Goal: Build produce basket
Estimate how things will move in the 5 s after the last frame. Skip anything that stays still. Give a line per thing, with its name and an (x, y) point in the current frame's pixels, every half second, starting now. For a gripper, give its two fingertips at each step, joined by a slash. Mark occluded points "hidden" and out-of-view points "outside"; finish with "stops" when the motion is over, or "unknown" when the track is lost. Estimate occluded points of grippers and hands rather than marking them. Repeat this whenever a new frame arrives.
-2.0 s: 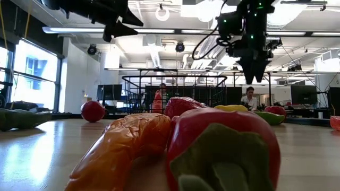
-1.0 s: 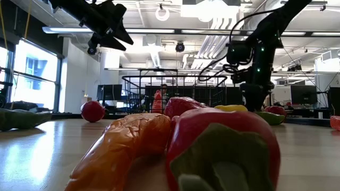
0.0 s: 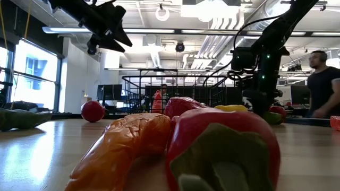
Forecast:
light green cucumber: (263, 117) (257, 102) (237, 64) (212, 53) (201, 60) (193, 65) hidden hidden hidden hidden hidden
robot's left gripper: (125, 51)/(132, 46) (123, 55)/(129, 50) (121, 56)/(126, 51) (111, 63)/(115, 59) (109, 61)/(112, 56) (87, 68)/(89, 61) (54, 76)/(63, 69) (34, 90)/(49, 85) (24, 107)/(41, 107) (14, 123)/(32, 127) (24, 123)/(29, 124)
robot's right gripper: (256, 121)/(260, 120) (252, 103)/(257, 104) (232, 65)/(237, 67) (208, 53)/(213, 56) (192, 51)/(197, 55) (187, 48)/(200, 58) (185, 45)/(199, 57) (184, 43)/(197, 57) stops

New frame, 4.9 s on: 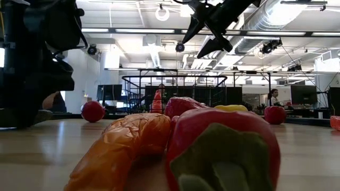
long dark green pepper: (21, 118) (49, 89) (93, 49) (126, 36) (142, 58) (154, 76) hidden hidden hidden hidden hidden
yellow lemon: (232, 118) (232, 118) (232, 118) (232, 118) (232, 118) (232, 118) (232, 118) (232, 118) (232, 117) (235, 112) (238, 107)
robot's left gripper: (20, 125)/(27, 127) (62, 94)/(66, 94) (103, 53)/(106, 51) (135, 37)/(138, 34) (150, 42)/(153, 39) (157, 60)/(162, 55) (154, 49)/(160, 42) (137, 32)/(141, 23) (123, 40)/(127, 31) (122, 41)/(126, 32) (120, 42)/(124, 33)
robot's right gripper: (184, 43)/(196, 56) (182, 35)/(194, 51) (183, 25)/(196, 46) (194, 30)/(212, 54) (201, 27)/(222, 53) (219, 33)/(247, 57) (226, 54)/(257, 73) (218, 80)/(251, 96) (217, 106)/(249, 117) (219, 119)/(245, 125) (227, 124)/(240, 127)

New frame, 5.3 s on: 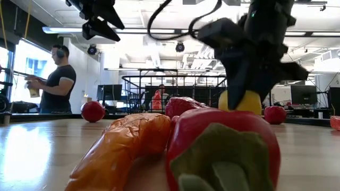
yellow lemon: (240, 105) (215, 54) (200, 43) (200, 52) (209, 102) stops
robot's left gripper: (120, 40)/(124, 30) (116, 33)/(121, 19) (113, 40)/(122, 25) (107, 57)/(119, 42) (116, 45)/(130, 22) (115, 23)/outside (5, 40)/(18, 8) outside outside outside outside
robot's right gripper: (233, 108)/(245, 113) (209, 55)/(218, 62) (197, 45)/(202, 49) (197, 54)/(203, 56) (197, 56)/(205, 59) stops

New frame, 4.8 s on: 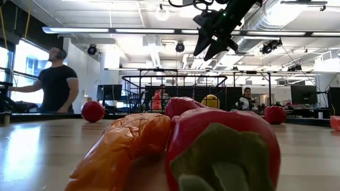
large green squash: hidden hidden hidden hidden hidden hidden (5, 51) (58, 43) (111, 47) (134, 48) (150, 69)
robot's left gripper: outside outside outside outside outside outside outside (55, 64)/(63, 48) (111, 64)/(120, 56) (137, 59)/(144, 53) (146, 62)/(153, 54)
robot's right gripper: (195, 55)/(204, 60) (195, 55)/(204, 60) (195, 55)/(204, 60) (195, 55)/(204, 60) (195, 55)/(204, 60) (194, 55)/(203, 60) (192, 49)/(199, 56) (191, 40)/(200, 50) (195, 41)/(204, 51) stops

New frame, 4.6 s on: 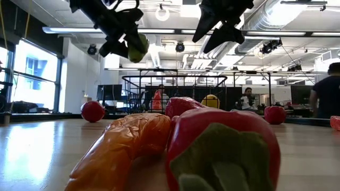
large green squash: (138, 48) (153, 74) (168, 100) stops
wrinkled red pepper: (188, 112) (188, 112) (188, 112) (188, 112) (188, 112) (188, 112) (188, 112) (188, 110) (185, 97) (176, 44) (182, 54)
robot's left gripper: (137, 59)/(145, 53) (149, 62)/(156, 52) (152, 70)/(160, 57) (148, 57)/(153, 42) (136, 53)/(140, 37) (117, 54)/(120, 42) (108, 49)/(112, 38) (106, 50)/(111, 43) (97, 53)/(103, 51) (94, 54)/(101, 54) (94, 54)/(102, 54)
robot's right gripper: (195, 42)/(204, 52) (195, 42)/(205, 52) (194, 40)/(208, 55) (196, 33)/(211, 52) (197, 37)/(210, 59) (193, 62)/(203, 80) (192, 101)/(203, 108) (184, 121)/(196, 125) (186, 100)/(193, 107) (174, 44)/(181, 54) (179, 55)/(186, 61)

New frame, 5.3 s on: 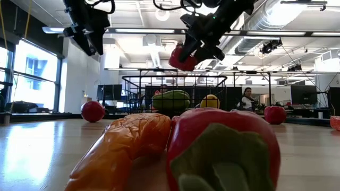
wrinkled red pepper: (183, 58) (188, 86) (190, 103) stops
round red fruit: (93, 111) (93, 111) (93, 111) (93, 111) (93, 111) (93, 111) (92, 111) (93, 106) (98, 93) (121, 53) (140, 37)
robot's left gripper: (90, 55)/(101, 55) (86, 66)/(102, 65) (87, 70)/(105, 67) (87, 84)/(108, 82) (84, 96)/(103, 95) (82, 105)/(100, 105) (81, 111)/(99, 111) (82, 113)/(95, 113) (90, 98)/(100, 97) (117, 58)/(126, 51) (142, 43)/(148, 31)
robot's right gripper: (180, 60)/(188, 67) (189, 70)/(197, 75) (190, 71)/(198, 75) (191, 72)/(198, 76) (191, 72)/(198, 76) (191, 72)/(198, 76) (191, 72)/(198, 77) (191, 72)/(198, 77) (191, 70)/(199, 76) (190, 64)/(200, 71) (195, 55)/(205, 63)

